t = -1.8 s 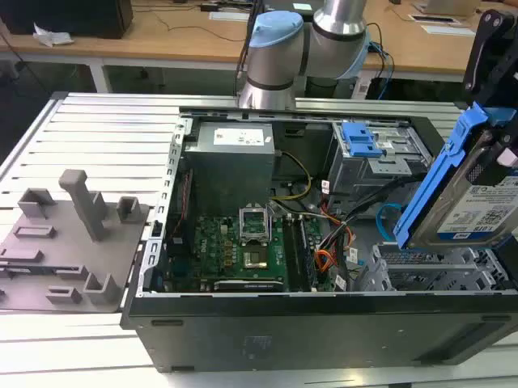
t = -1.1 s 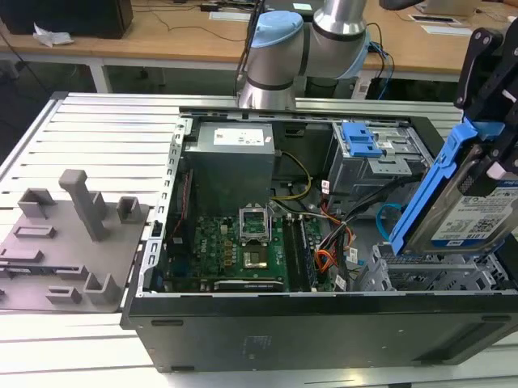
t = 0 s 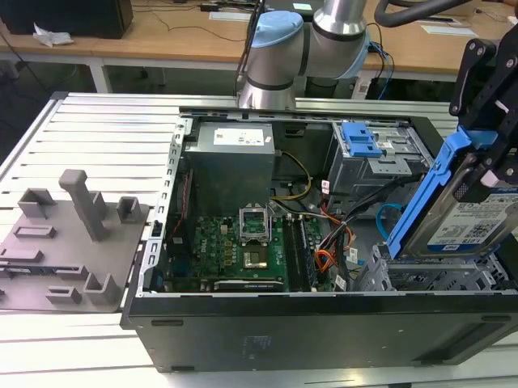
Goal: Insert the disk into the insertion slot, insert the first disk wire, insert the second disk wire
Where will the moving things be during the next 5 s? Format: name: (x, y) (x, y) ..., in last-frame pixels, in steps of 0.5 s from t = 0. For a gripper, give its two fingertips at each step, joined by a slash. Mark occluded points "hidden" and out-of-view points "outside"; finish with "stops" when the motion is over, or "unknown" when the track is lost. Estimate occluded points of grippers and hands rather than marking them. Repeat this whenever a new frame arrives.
hard disk in blue caddy: (474, 200) (472, 202) (471, 204) (469, 206) (468, 208) (467, 210) (466, 211) (464, 213) (462, 216) (461, 209) (460, 208)
gripper: (455, 169)/(470, 190) (454, 171)/(468, 192) (452, 173)/(467, 194) (451, 175)/(465, 196) (450, 176)/(464, 197) (448, 179)/(462, 200) (447, 180)/(461, 201) (446, 182)/(460, 203) (443, 184)/(457, 204) (442, 176)/(455, 195) (443, 177)/(456, 197)

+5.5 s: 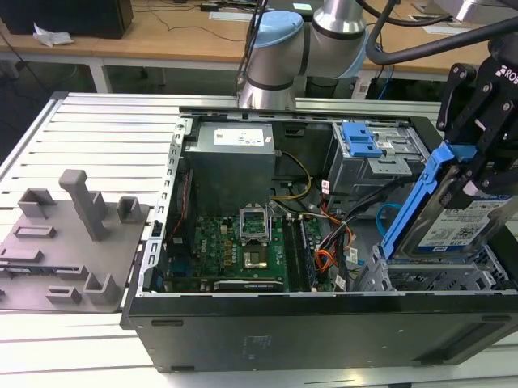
hard disk in blue caddy: (460, 209) (456, 214) (450, 222) (445, 229) (439, 235) (427, 254) (415, 273) (413, 276) stops
gripper: (442, 178)/(454, 198) (438, 183)/(450, 203) (432, 191)/(444, 211) (428, 198)/(439, 217) (424, 204)/(434, 223) (423, 205)/(434, 224) (422, 202)/(435, 227) (424, 209)/(431, 221) (428, 215)/(428, 215) (425, 220)/(425, 220) (431, 228)/(431, 228)

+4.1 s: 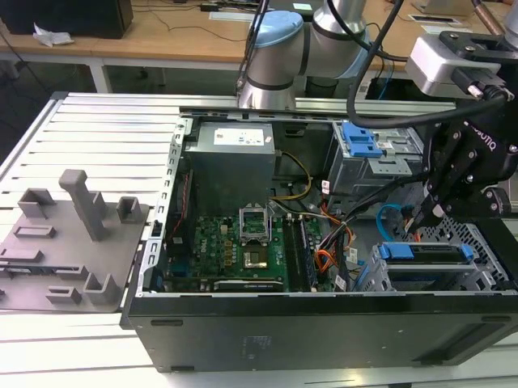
gripper: (428, 215)/(428, 215) (424, 221)/(424, 221) (432, 229)/(433, 229) (436, 233)/(436, 233) (436, 233)/(436, 234) (436, 233)/(436, 234) (440, 233)/(440, 234) (447, 231)/(447, 232) (451, 218)/(452, 218) (441, 202)/(442, 203) (433, 197)/(433, 197)

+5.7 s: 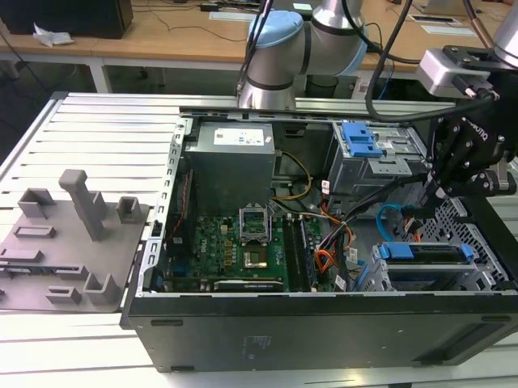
gripper: (429, 197)/(430, 199) (426, 195)/(432, 206) (422, 201)/(428, 213) (422, 203)/(427, 213) (424, 206)/(426, 210) (426, 206)/(428, 210) (429, 208)/(431, 211) (431, 212)/(434, 216) (434, 216)/(436, 220) (436, 220)/(438, 224) (436, 224)/(439, 228)

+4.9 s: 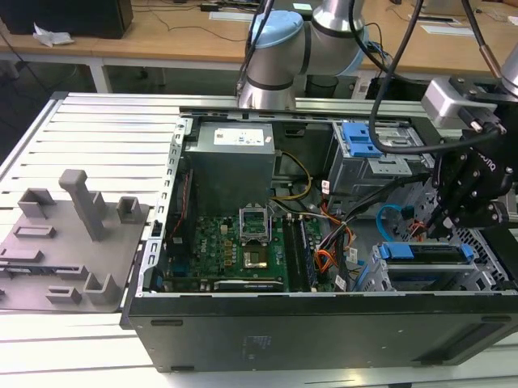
gripper: (436, 223)/(438, 227) (440, 229)/(443, 233) (443, 232)/(445, 236) (442, 233)/(445, 237) (443, 235)/(445, 239) (442, 237)/(445, 241) (442, 237)/(444, 242) (442, 234)/(447, 243) (446, 229)/(451, 238) (449, 224)/(454, 234) (452, 221)/(457, 231)

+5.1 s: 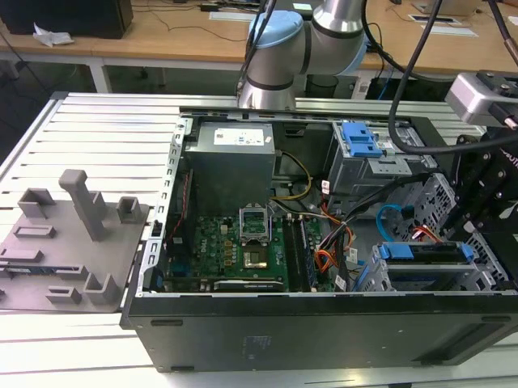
gripper: (452, 221)/(457, 230) (452, 222)/(457, 229) (454, 226)/(454, 226) (441, 229)/(441, 229) (434, 229)/(434, 230) (434, 229)/(434, 230) (434, 229)/(434, 230) (432, 217)/(441, 235) (434, 214)/(443, 232) (432, 211)/(441, 228) (424, 198)/(433, 214)

